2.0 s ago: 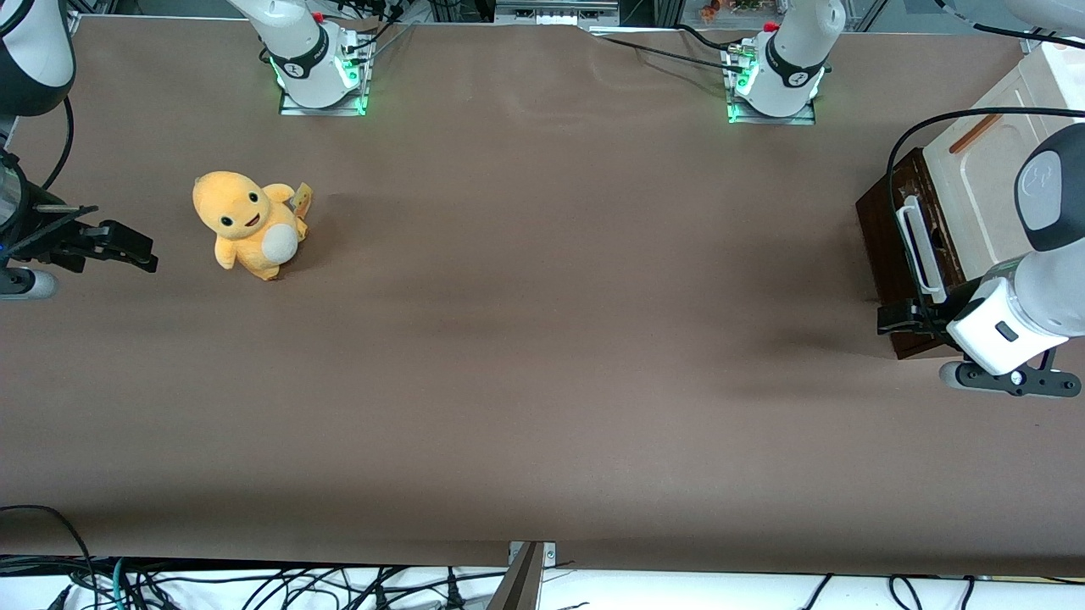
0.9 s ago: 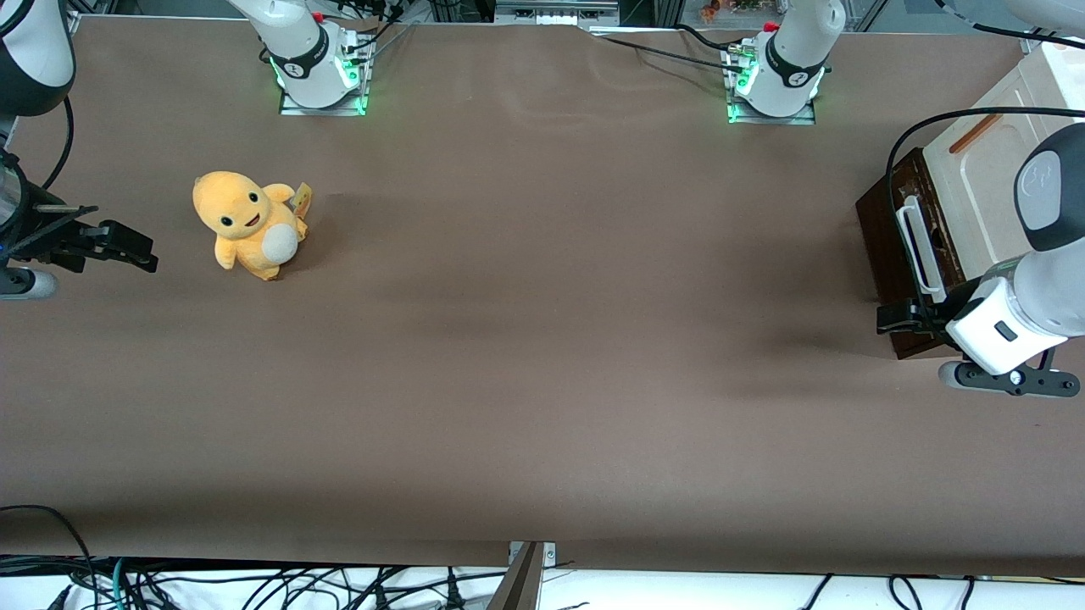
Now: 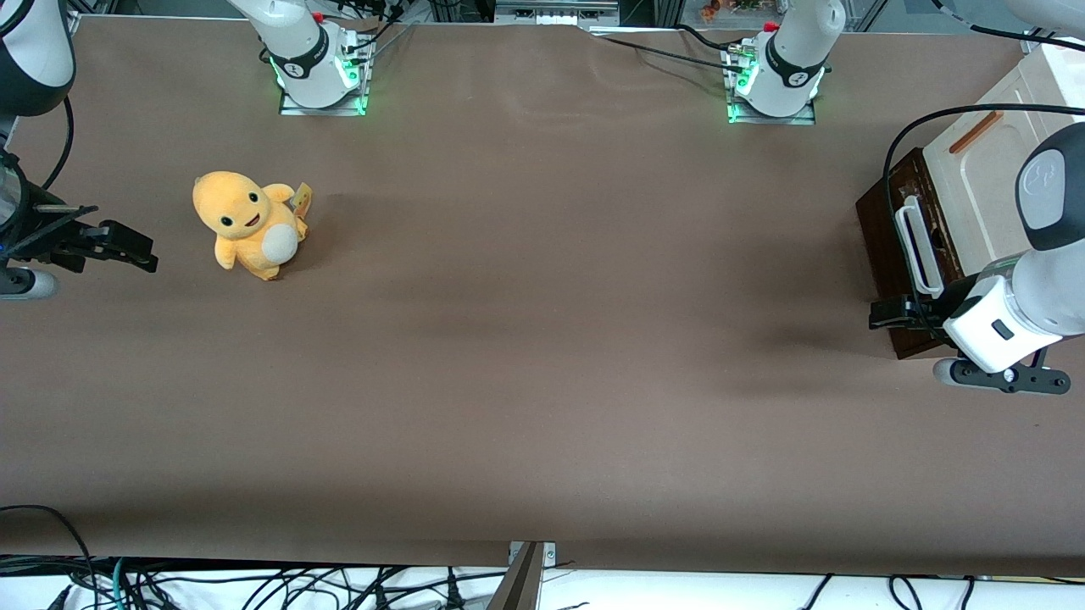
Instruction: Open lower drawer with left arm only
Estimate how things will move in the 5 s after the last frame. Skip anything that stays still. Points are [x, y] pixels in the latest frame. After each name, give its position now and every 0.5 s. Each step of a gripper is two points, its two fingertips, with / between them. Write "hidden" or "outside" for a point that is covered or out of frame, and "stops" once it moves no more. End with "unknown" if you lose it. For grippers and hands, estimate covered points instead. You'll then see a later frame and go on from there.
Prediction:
gripper: [873, 323]/[935, 329] [857, 306]/[923, 309] [844, 301]/[910, 296] [828, 285]/[891, 269] [835, 276]/[890, 256] [834, 275]/[882, 252] [842, 280]/[885, 259] [853, 276]/[892, 259] [873, 273]/[911, 258] [881, 275]/[919, 260] [890, 276]/[926, 262]

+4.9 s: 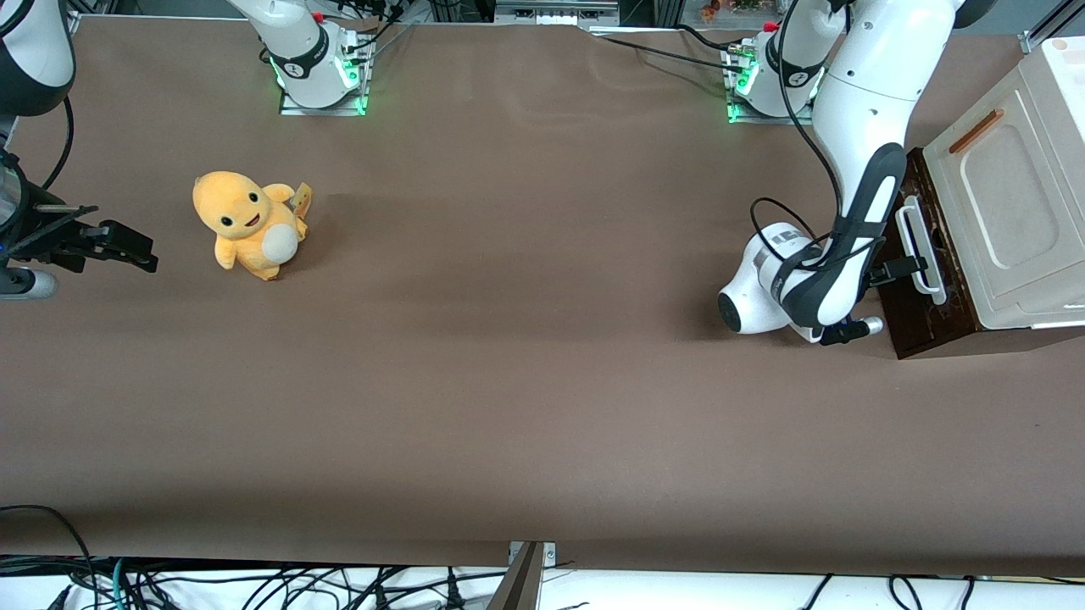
brown wooden lower drawer with white handle: [963, 252] [963, 252] [963, 252] [963, 252] [963, 252] [960, 252] [954, 252] [942, 251] [931, 251] [923, 251] [918, 251]
gripper: [887, 275]/[925, 261] [900, 274]/[933, 263] [905, 269]/[929, 261] [912, 267]/[926, 262] [916, 266]/[924, 263] [915, 266]/[923, 263] [906, 266]/[914, 263] [896, 265]/[903, 262] [880, 266]/[888, 263] [871, 265]/[878, 263] [865, 265]/[873, 262]

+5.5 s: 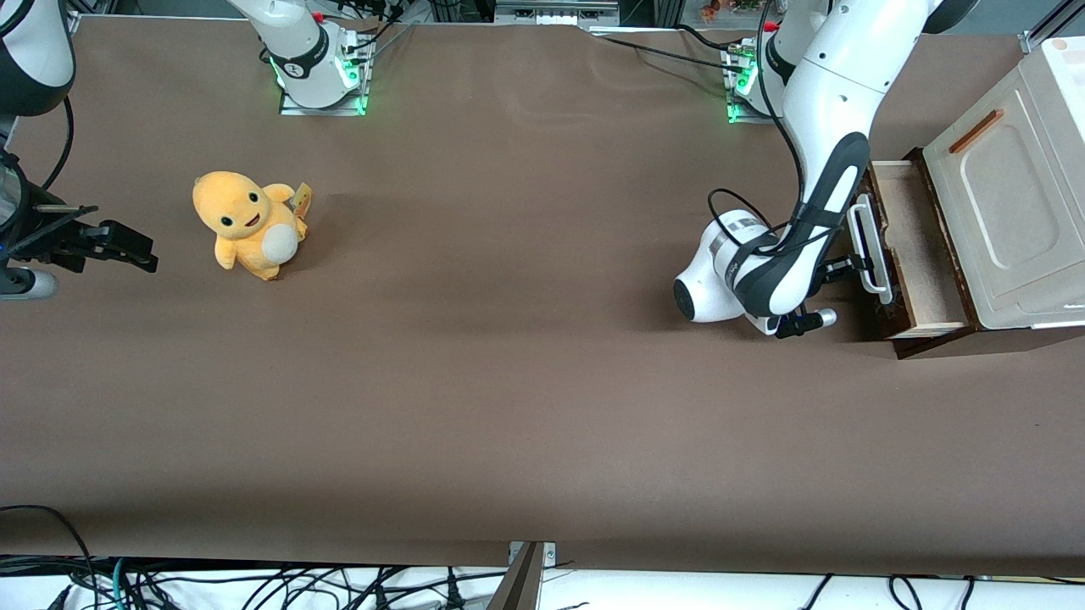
gripper: [863, 265]/[871, 262] [849, 267]/[878, 255] [839, 269]/[874, 255] [819, 287]/[866, 271] [813, 284]/[870, 269] [798, 279]/[862, 267] [823, 284]/[890, 273] [860, 297]/[929, 292] [870, 311]/[937, 308] [860, 313]/[924, 311] [863, 321]/[928, 319]

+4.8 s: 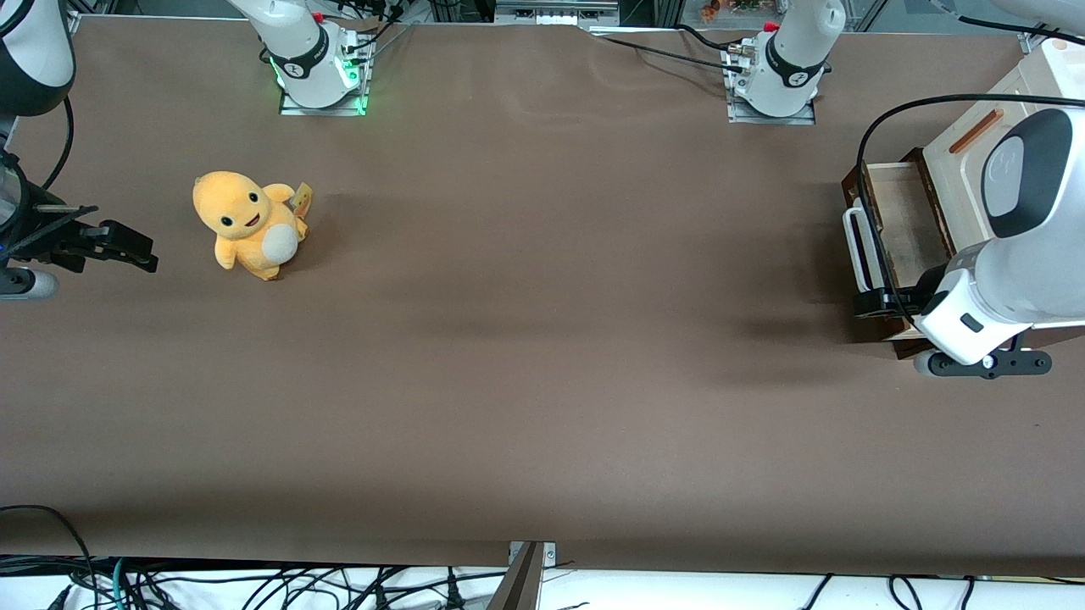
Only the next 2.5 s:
gripper: [860, 310]/[924, 309] [863, 339]/[927, 337] [859, 348]/[919, 345] [862, 349]/[922, 346] [872, 346]/[934, 342] [873, 320]/[935, 316]

